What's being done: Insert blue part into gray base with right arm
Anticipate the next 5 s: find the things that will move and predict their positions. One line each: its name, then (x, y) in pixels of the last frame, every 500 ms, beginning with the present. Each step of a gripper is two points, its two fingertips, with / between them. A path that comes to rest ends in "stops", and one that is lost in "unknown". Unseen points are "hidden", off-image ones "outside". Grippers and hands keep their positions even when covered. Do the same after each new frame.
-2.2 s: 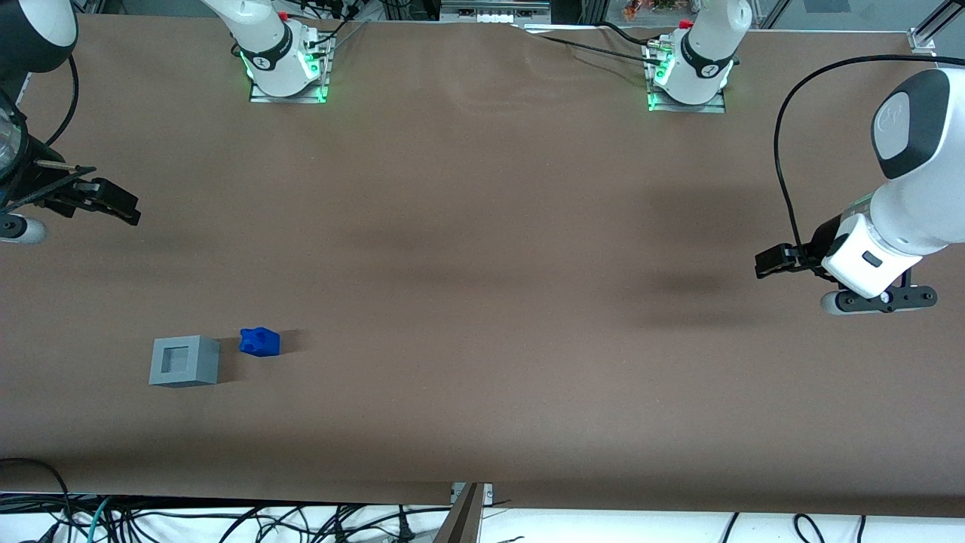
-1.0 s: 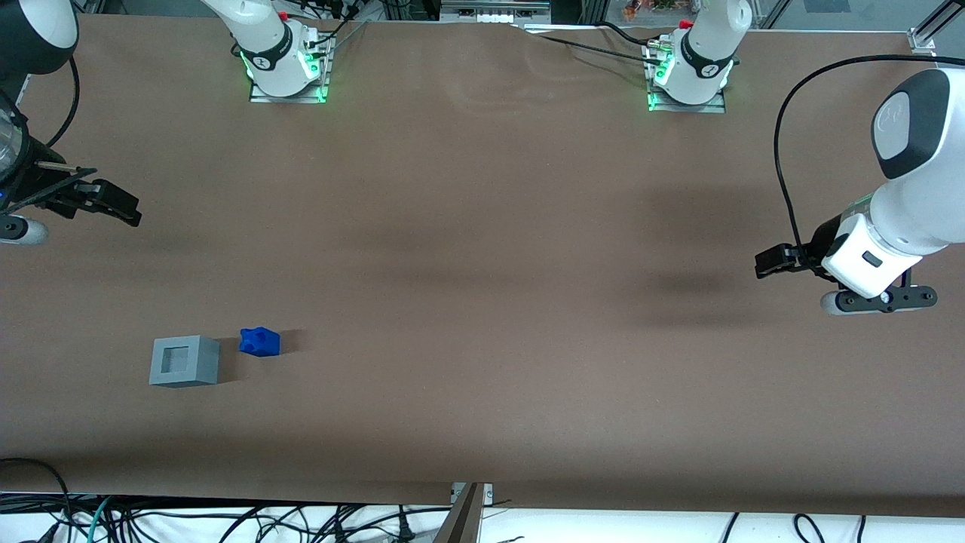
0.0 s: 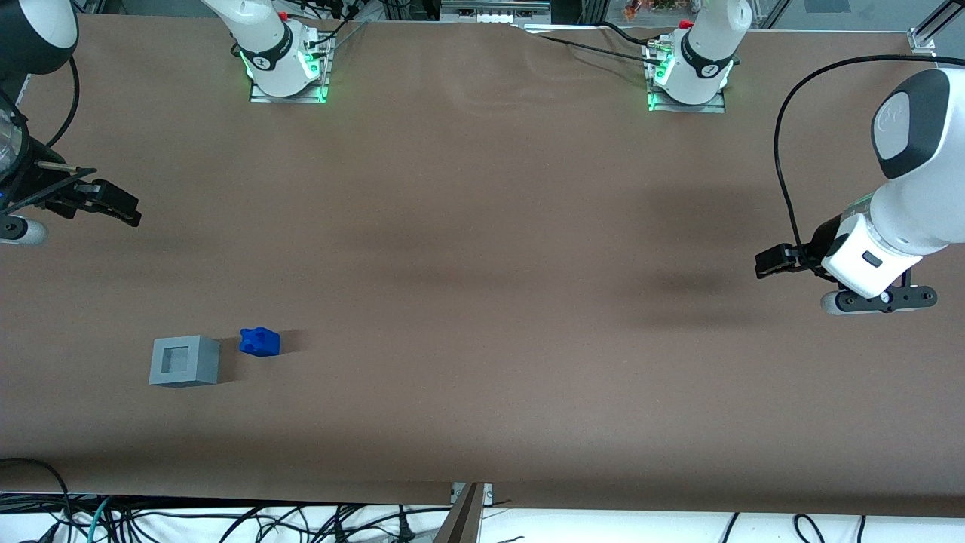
gripper: (76, 214)/(134, 221) (76, 214)/(134, 221) (76, 214)/(134, 221) (76, 214)/(134, 221) (76, 214)/(134, 221) (76, 214)/(134, 221) (76, 214)/(134, 221) (76, 216)/(134, 223) (124, 257)/(179, 260) (197, 329)/(243, 330) (222, 345)/(265, 346)

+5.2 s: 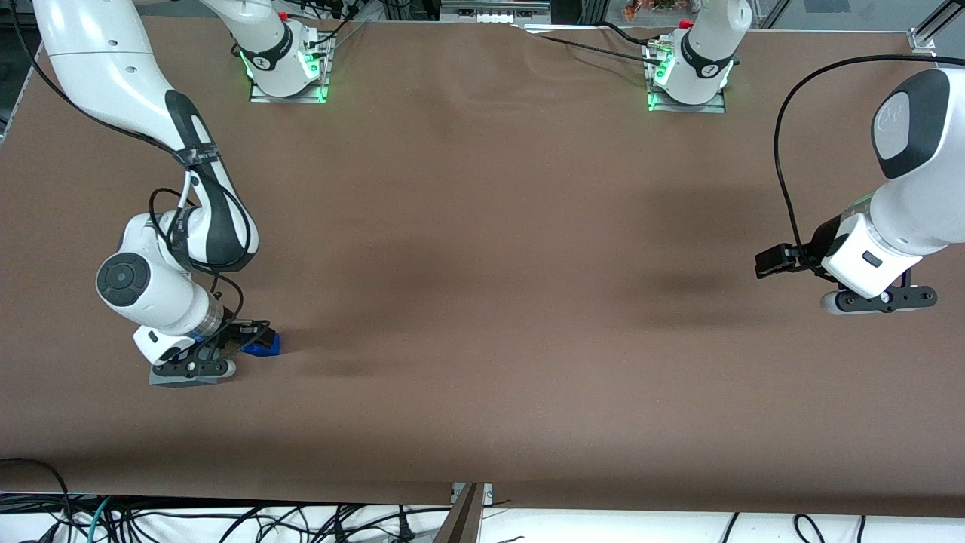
blue part: (259, 342) (259, 342) (254, 351) (205, 344) (179, 351) (161, 359) stops
gripper: (225, 345)/(268, 345) (234, 345)/(274, 343) (239, 354)/(262, 352) (185, 348)/(211, 344) (135, 352)/(161, 347) (142, 365)/(168, 360) stops

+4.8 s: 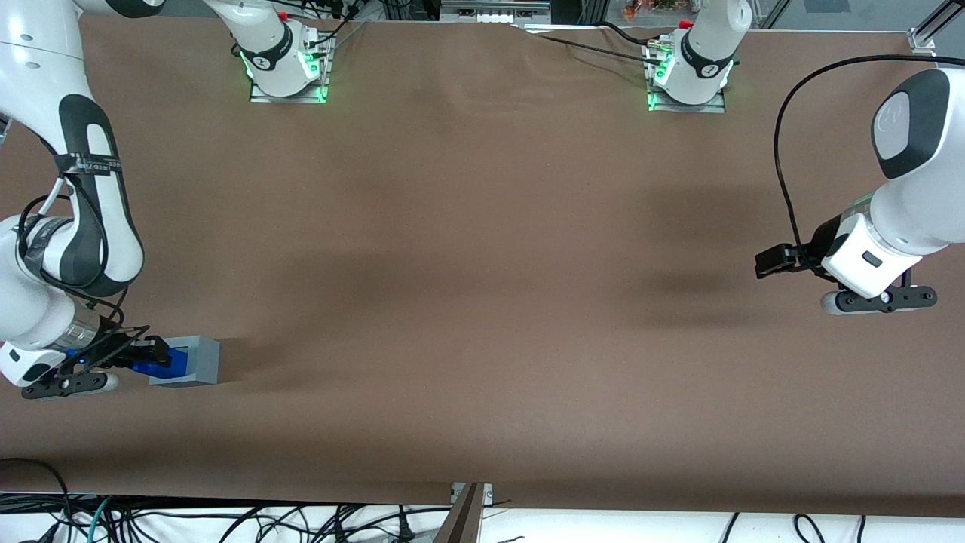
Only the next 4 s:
gripper: (145, 367)/(169, 363) (145, 367)/(169, 363) (145, 366)/(169, 363) (145, 366)/(169, 363) (145, 362)/(169, 359) (150, 359)/(173, 355) (137, 364)/(172, 358) (90, 353)/(142, 342) (71, 292)/(130, 277)

